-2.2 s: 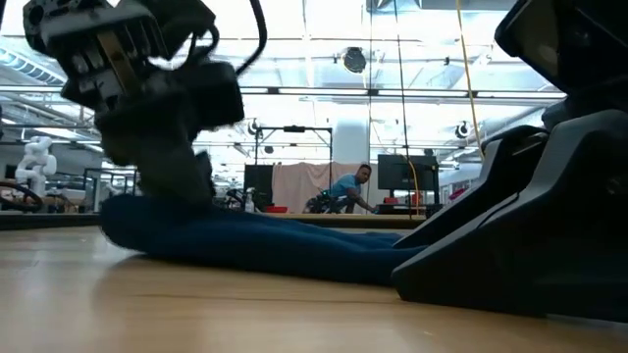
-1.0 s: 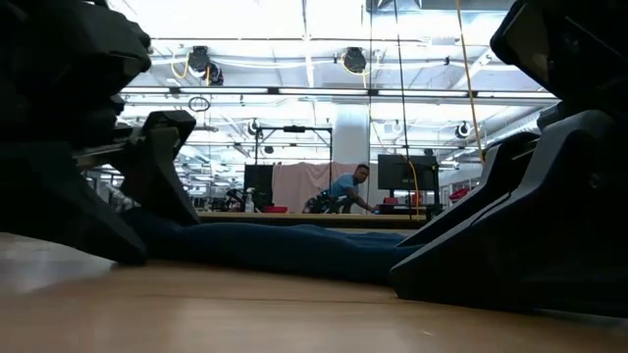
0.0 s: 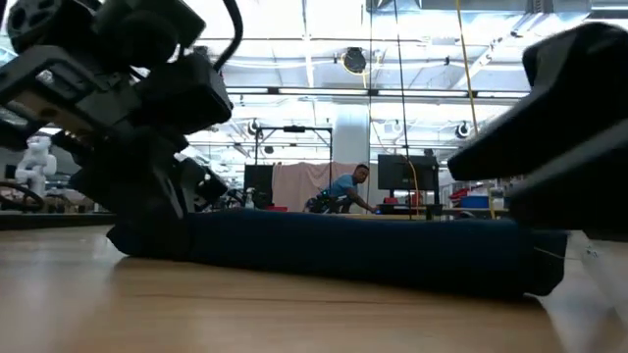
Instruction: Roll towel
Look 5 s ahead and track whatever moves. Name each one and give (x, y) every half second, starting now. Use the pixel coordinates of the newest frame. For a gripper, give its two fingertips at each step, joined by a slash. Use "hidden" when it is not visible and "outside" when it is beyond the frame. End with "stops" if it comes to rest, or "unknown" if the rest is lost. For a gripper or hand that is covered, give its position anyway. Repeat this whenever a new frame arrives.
dark blue towel: (343, 252) (325, 246) (305, 237) (298, 239) (294, 244) (297, 247) (298, 245) (290, 241) (277, 242) stops
robot's left gripper: (186, 260)/(181, 258) (176, 254)/(172, 250) (177, 256)/(169, 248) (168, 223)/(125, 194) (173, 200)/(112, 210) (160, 241)/(157, 241) (115, 233)/(113, 231) (157, 230)/(156, 228) (168, 235)/(167, 232) (181, 196)/(164, 173) (167, 170)/(130, 180)
robot's right gripper: (485, 243)/(442, 197) (451, 298)/(440, 258) (418, 302)/(418, 300) (425, 334)/(426, 333) outside outside outside/(537, 255) (423, 231)/(406, 192) (365, 286)/(368, 281) (366, 306)/(366, 305) (370, 315)/(371, 315)

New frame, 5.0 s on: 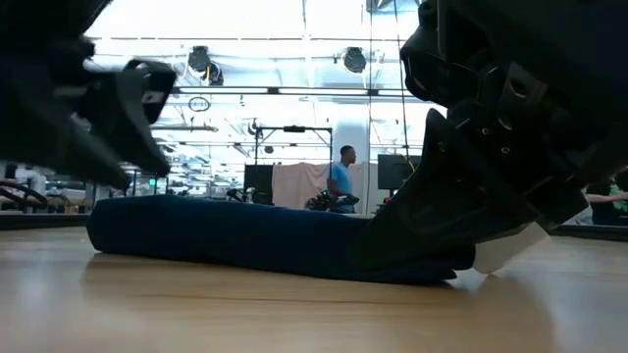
dark blue towel: (275, 240) (277, 241) (280, 242) (284, 244) (298, 246) (298, 242) (283, 234) (271, 234) (255, 238) (248, 237) (247, 236)
robot's left gripper: (167, 170)/(130, 180) (169, 188)/(137, 204) (158, 202)/(88, 241) (190, 228)/(136, 258) (185, 262)/(153, 270) (170, 262)/(168, 262) (156, 247)/(154, 244) (148, 238)/(146, 233) (141, 239)/(138, 234) (147, 252)/(141, 241) (177, 161)/(145, 114)
robot's right gripper: (370, 315)/(371, 315) (372, 319)/(373, 318) (373, 321)/(374, 321) (369, 318)/(370, 318) (365, 317)/(369, 316) (482, 210)/(449, 201) (499, 263)/(452, 201) (388, 250)/(380, 202) (342, 285)/(347, 251) (343, 302)/(348, 283) (345, 313)/(347, 308)

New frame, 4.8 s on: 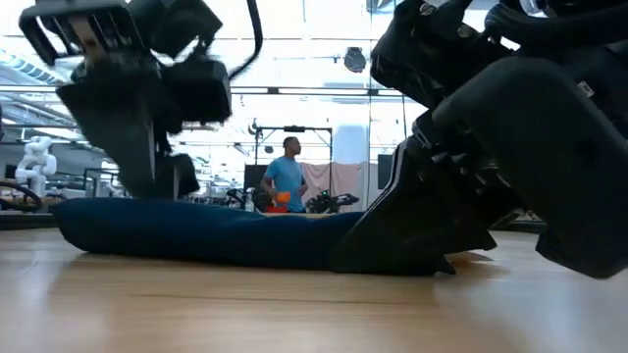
dark blue towel: (245, 236) (249, 237) (249, 240) (246, 242) (256, 242) (269, 239) (265, 234) (247, 231) (235, 230) (223, 231) (216, 232)
robot's left gripper: (166, 220)/(144, 184) (193, 126)/(141, 107) (167, 213)/(110, 242) (142, 222)/(120, 227) (121, 251)/(117, 250) (156, 231)/(155, 229) (167, 217)/(166, 215) (167, 222)/(166, 220) (172, 225)/(172, 221) (181, 192)/(171, 158) (163, 147)/(102, 129)
robot's right gripper: (344, 312)/(346, 303) (348, 316)/(351, 314) (354, 343)/(357, 342) outside/(356, 351) outside/(349, 345) (486, 253)/(420, 209) (425, 266)/(399, 219) (381, 282)/(366, 226) (353, 299)/(350, 258) (358, 334)/(354, 308) (355, 331)/(354, 312)

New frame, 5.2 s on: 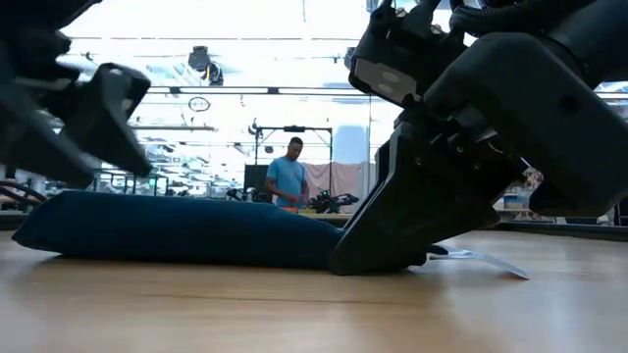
dark blue towel: (214, 232) (226, 234) (238, 235) (234, 235) (204, 232) (198, 228) (195, 238) (197, 243) (192, 240) stops
robot's left gripper: (147, 170)/(90, 176) (139, 233)/(64, 270) (129, 273)/(109, 282) (86, 249)/(84, 249) (23, 211)/(21, 210) (12, 197)/(11, 196) outside outside (66, 111)/outside (83, 222)/outside (87, 252)/(12, 281)
robot's right gripper: (352, 330)/(351, 311) (350, 329)/(350, 312) (361, 284)/(353, 265) (449, 213)/(397, 184) (391, 262)/(356, 213) (303, 265)/(301, 238) (293, 287)/(293, 287) (307, 301)/(307, 303) (290, 290)/(292, 293) (289, 289)/(291, 293) (294, 294)/(296, 298)

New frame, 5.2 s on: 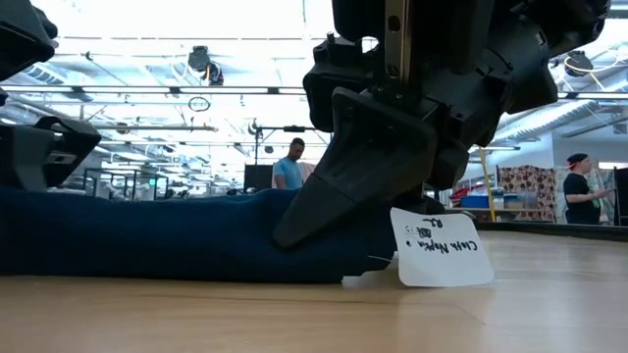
dark blue towel: (188, 237) (179, 237) (174, 239) (168, 244) (164, 243) (165, 237) (157, 230) (151, 226) (151, 229) (144, 232) (152, 236)
robot's left gripper: (55, 266)/(21, 278) outside outside outside outside (81, 118)/outside (47, 170)/outside (16, 208)/outside outside outside outside
robot's right gripper: (290, 292)/(293, 296) (331, 180)/(325, 195) (262, 150)/(271, 144) (260, 286)/(268, 231) (254, 303)/(264, 283) (255, 282)/(263, 280) (238, 273)/(242, 279) (241, 279)/(247, 287) (263, 240)/(265, 253) (235, 166)/(245, 172) (272, 279)/(273, 278)

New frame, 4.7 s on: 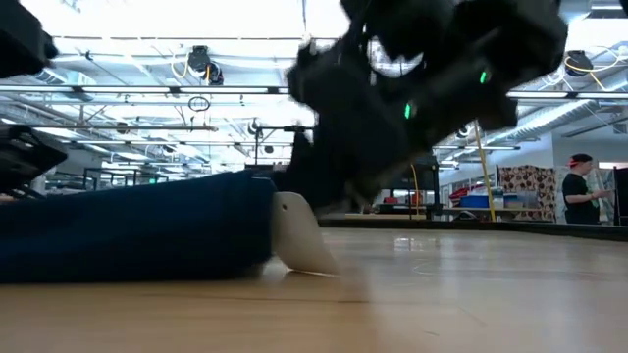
dark blue towel: (141, 232) (159, 238) (159, 236) (159, 233) (159, 230) (155, 224) (153, 222) (162, 227) (174, 233) (176, 236) (171, 238)
robot's left gripper: outside outside outside (11, 208)/(7, 205) (16, 212)/outside (11, 140)/outside outside outside outside outside outside
robot's right gripper: (237, 233)/(244, 234) (290, 250)/(291, 250) (301, 180)/(297, 175) (240, 266)/(261, 243) (230, 272)/(233, 272) (227, 277)/(230, 280) (235, 294)/(238, 297) (240, 296)/(248, 305) (358, 194)/(333, 187) (266, 221)/(272, 183) (246, 249)/(254, 213)

